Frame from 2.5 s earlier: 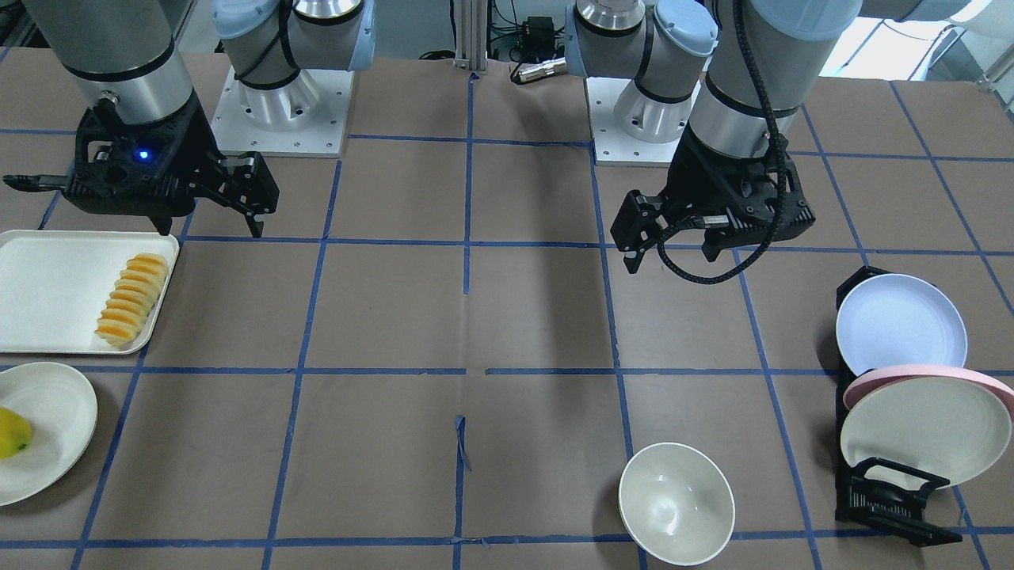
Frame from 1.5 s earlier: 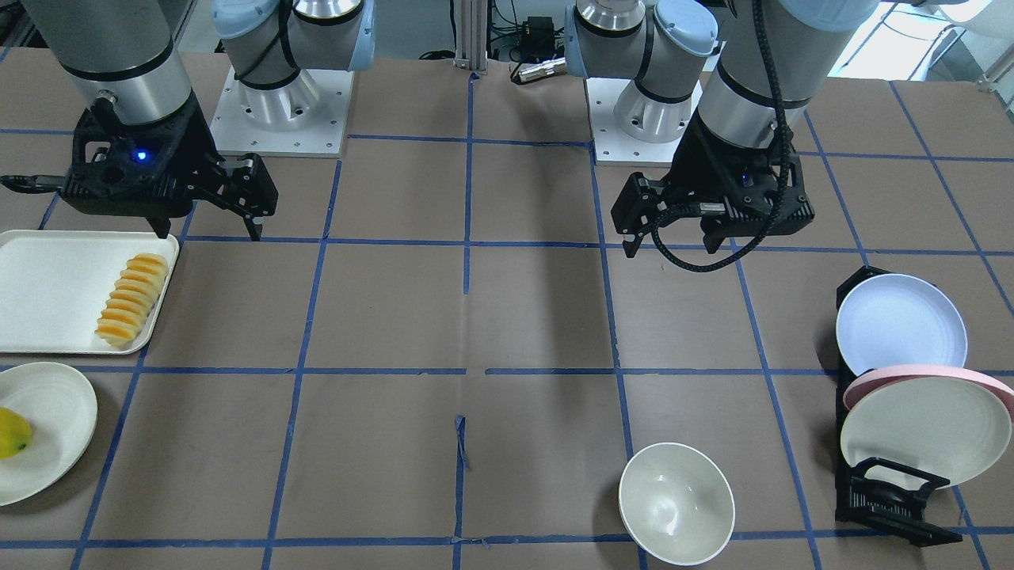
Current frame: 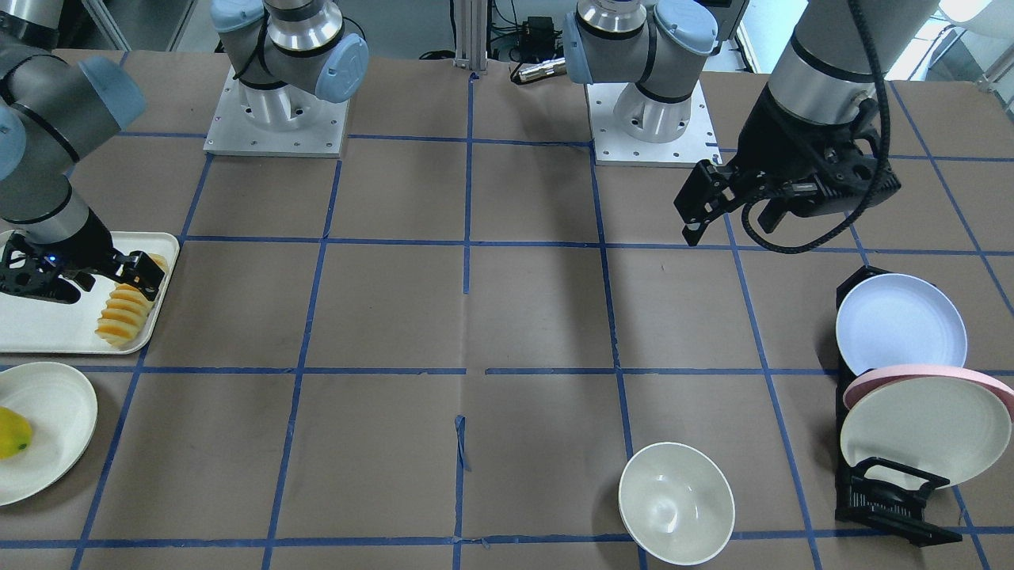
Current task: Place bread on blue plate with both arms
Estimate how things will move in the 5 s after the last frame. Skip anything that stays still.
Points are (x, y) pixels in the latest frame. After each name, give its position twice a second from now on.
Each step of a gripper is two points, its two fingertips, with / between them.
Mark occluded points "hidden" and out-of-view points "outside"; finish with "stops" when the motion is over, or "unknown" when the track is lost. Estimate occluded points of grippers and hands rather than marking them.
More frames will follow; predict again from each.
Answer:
sliced bread loaf: (132, 298) (132, 298) (132, 298) (132, 298) (116, 296) (94, 295) (73, 293) (69, 290) (79, 288) (92, 287) (107, 293)
blue plate: (902, 328) (902, 328) (902, 328) (902, 328) (902, 328) (902, 328) (902, 328) (910, 323) (895, 304) (878, 283) (771, 304)
robot's left gripper: (760, 230)/(691, 242) (871, 220)/(815, 244) (955, 210)/(930, 246) (970, 226)/(953, 264) (962, 256)/(947, 293) (959, 278)/(947, 309) (951, 290)/(941, 314) (943, 300)/(943, 300) (951, 281)/(951, 281) (931, 239)/(931, 239) (864, 239)/(864, 239)
robot's right gripper: (152, 294)/(94, 285) (156, 299)/(98, 291) (150, 297)/(93, 290) (156, 300)/(102, 293) (148, 303)/(112, 299) (118, 302)/(111, 302) (79, 296)/(73, 296) (71, 292)/(64, 292) (85, 291)/(78, 291) (98, 290)/(91, 290) (105, 289)/(98, 289)

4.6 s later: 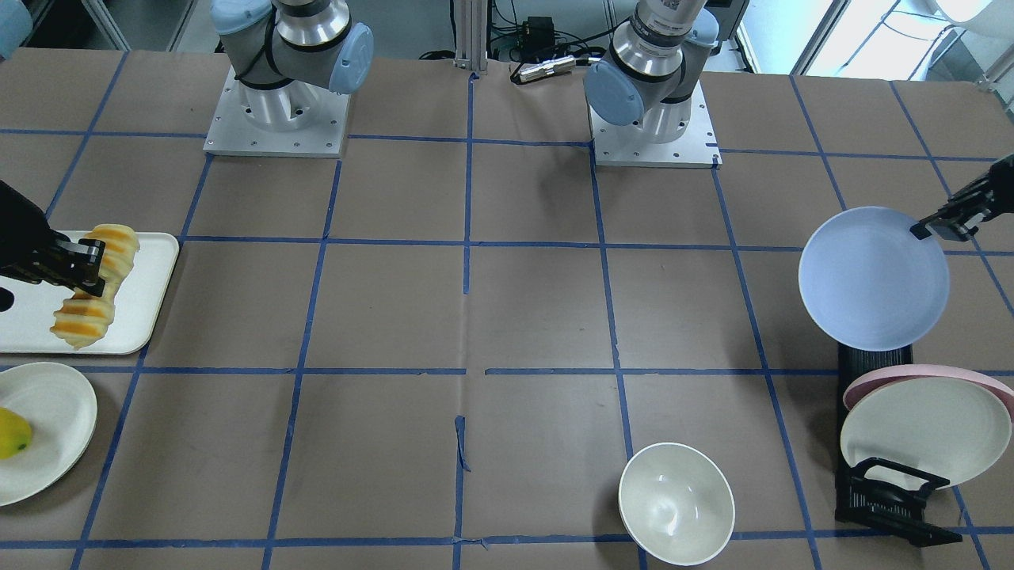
sliced bread loaf: (95, 287) (111, 295) (128, 303) (156, 313) (219, 328) (298, 346) (406, 372) (462, 378) (471, 377) stops
blue plate: (873, 277) (732, 314) (592, 350) (484, 378) (464, 381) (452, 383) stops
robot's left gripper: (916, 233)/(916, 233) (842, 249)/(842, 249) (677, 309)/(677, 309) (541, 360)/(541, 360) (527, 361)/(515, 361) (587, 343)/(533, 344) (656, 285)/(587, 291) (699, 266)/(627, 275) (722, 261)/(651, 273) (718, 257)/(647, 268) (717, 255)/(646, 265)
robot's right gripper: (100, 289)/(93, 289) (104, 290)/(97, 290) (91, 298)/(83, 298) (160, 320)/(152, 320) (221, 339)/(214, 340) (295, 344)/(288, 346) (418, 368)/(411, 368) (462, 375)/(456, 374) (488, 382)/(441, 381) (405, 387)/(338, 389) (284, 283)/(202, 283)

